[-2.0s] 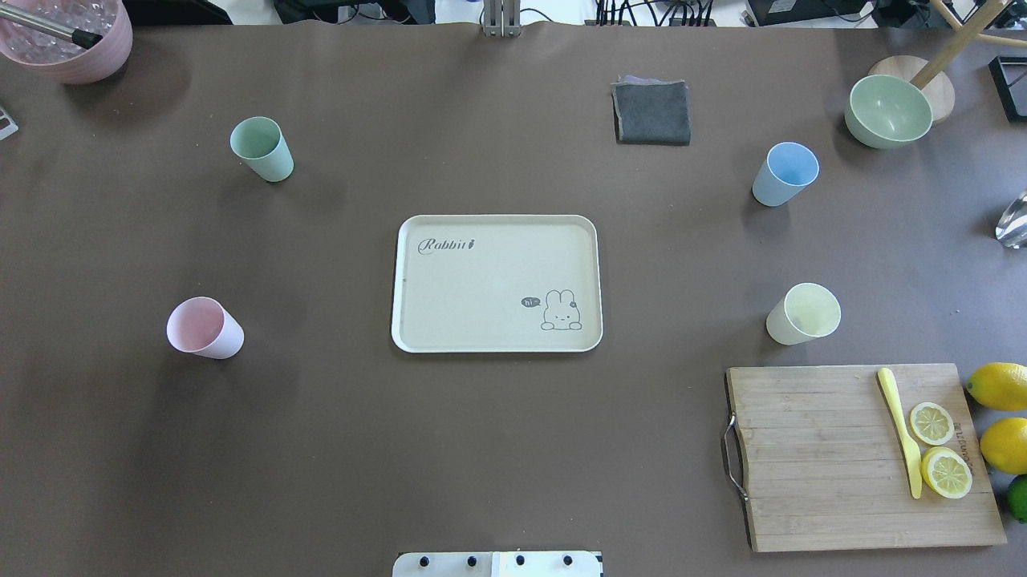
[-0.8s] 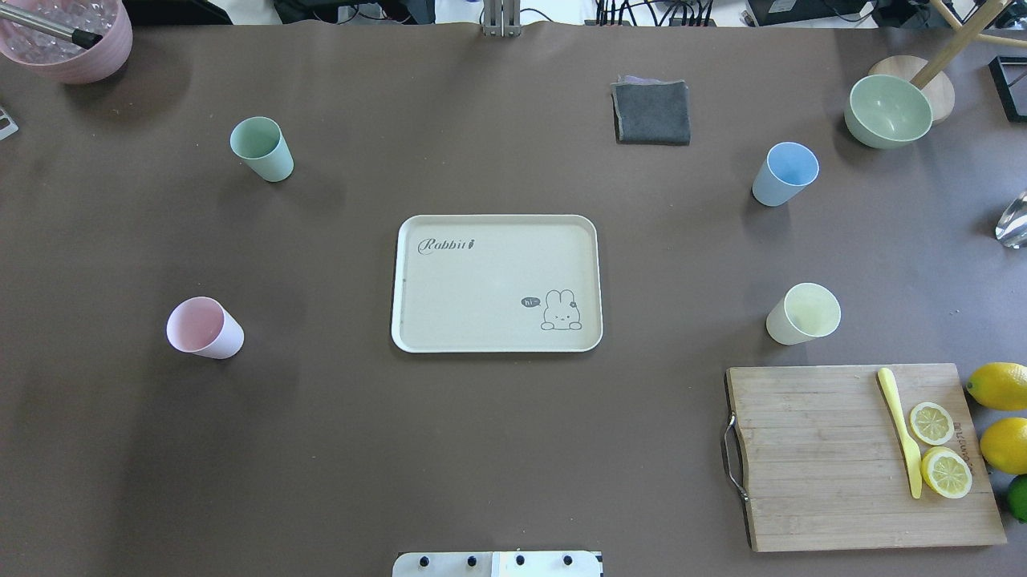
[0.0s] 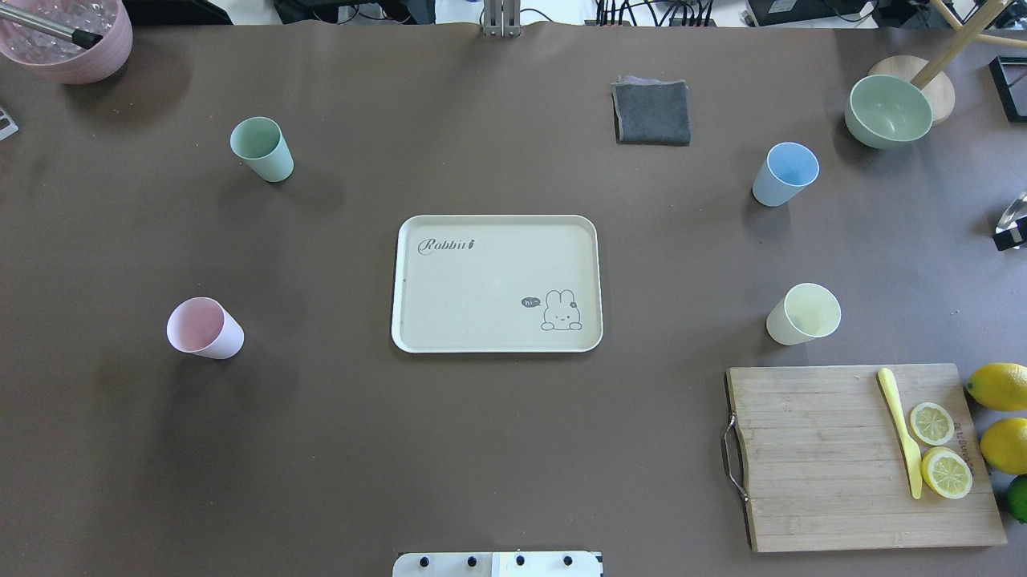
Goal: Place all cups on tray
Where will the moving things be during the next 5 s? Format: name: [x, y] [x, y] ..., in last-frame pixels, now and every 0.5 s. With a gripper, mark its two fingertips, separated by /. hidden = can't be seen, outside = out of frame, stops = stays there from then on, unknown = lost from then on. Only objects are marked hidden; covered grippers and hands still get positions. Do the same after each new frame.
pink cup: [205, 329] [205, 329] [205, 329] [205, 329] [205, 329] [206, 329] [207, 331] [240, 317] [322, 286] [388, 282] [416, 293]
pale yellow cup: [804, 314] [804, 314] [804, 314] [804, 314] [786, 304] [737, 275] [674, 252] [613, 250] [578, 273] [570, 289] [571, 295]
robot's left gripper: outside [25, 235]/[83, 233] [82, 230]/[141, 225] [123, 237]/[183, 231] [145, 278]/[205, 275] [133, 323]/[193, 324] [149, 339]/[194, 341] [210, 325]/[212, 325] [297, 281]/[298, 281] [371, 286]/[373, 285] [395, 299]/[397, 299]
robot's right gripper: [999, 243]/outside [897, 258]/[953, 254] [834, 291]/[888, 284] [805, 304]/[850, 297] [803, 296]/[806, 296] [762, 269]/[764, 268] [710, 239]/[712, 239] [631, 249]/[633, 249] [597, 274]/[599, 274] [588, 278]/[601, 278] [644, 199]/[700, 204]

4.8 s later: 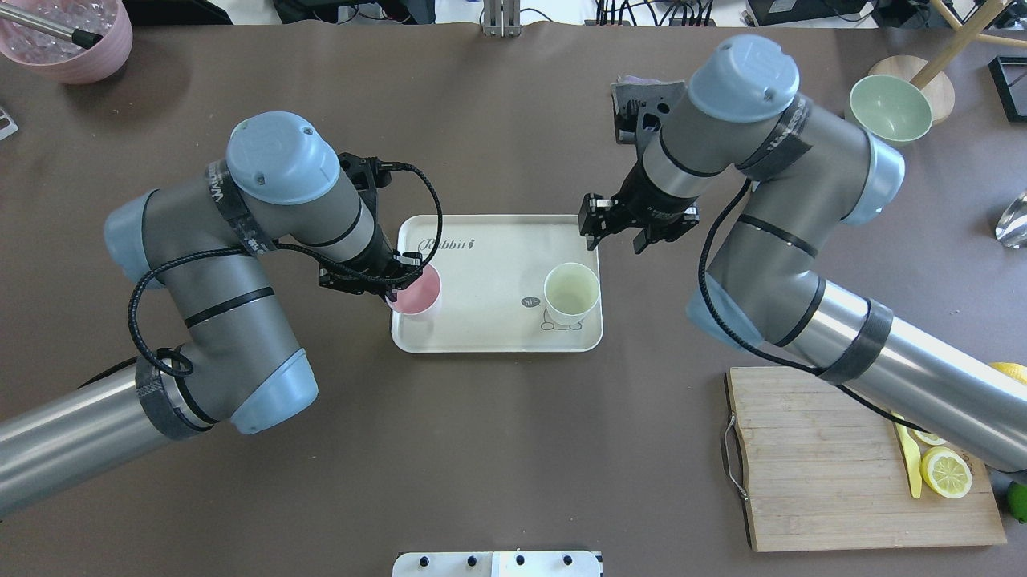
blue cup: hidden hidden hidden [785, 173] [762, 167] [692, 165] [600, 220] [569, 252] [560, 250] stops
green cup: hidden hidden hidden [262, 149] hidden [262, 149] [262, 149] [268, 147] [290, 138] [343, 151] [404, 186]
robot's left gripper: [390, 295]/[392, 295] [401, 299]/[405, 299] [388, 295]/[434, 290] [361, 261]/[423, 254] [251, 202]/[314, 205] [186, 167]/[248, 170] [189, 140]/[248, 140] [206, 144]/[253, 144] [251, 145]/[252, 145] [323, 150]/[325, 150] [383, 188]/[385, 188]
robot's right gripper: [594, 247]/[633, 249] [740, 154]/[798, 156] [801, 147]/[857, 146] [787, 177]/[840, 175] [788, 176]/[806, 176] [708, 159]/[709, 159] [616, 222]/[618, 222] [592, 258]/[596, 259] [588, 210]/[629, 216] [631, 172]/[689, 183] [660, 163]/[718, 172]

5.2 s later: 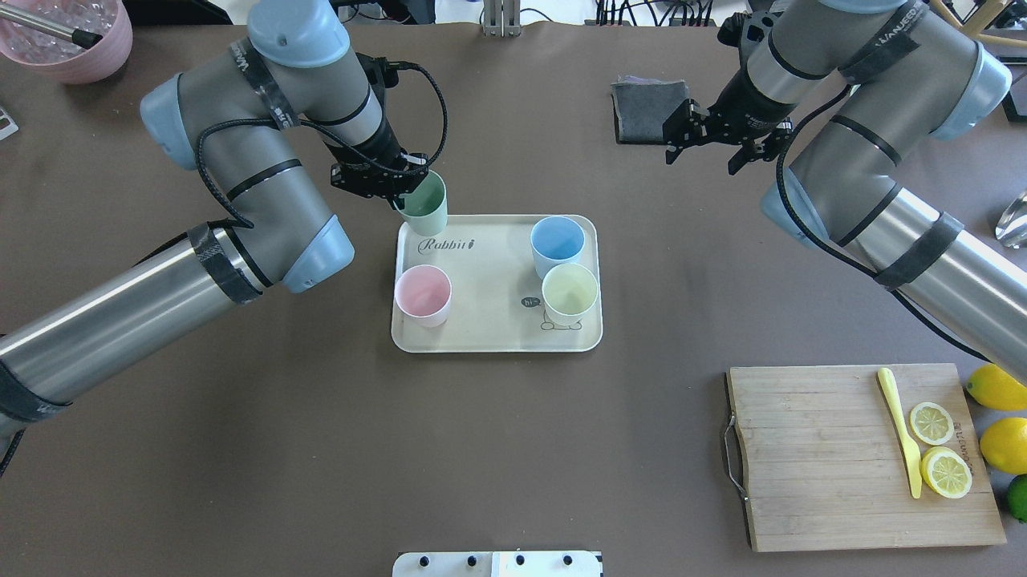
green cup: [422, 202] [426, 226] stops
robot's left gripper: [396, 202]/[397, 202] [399, 224]/[416, 223] [340, 195]/[401, 190] [141, 137]/[208, 147] outside outside outside outside stops
robot's right gripper: [668, 162]/[725, 170] [695, 160]/[753, 166] [734, 143]/[793, 149] [875, 121]/[937, 116] [997, 134]/outside [1025, 154]/outside stops

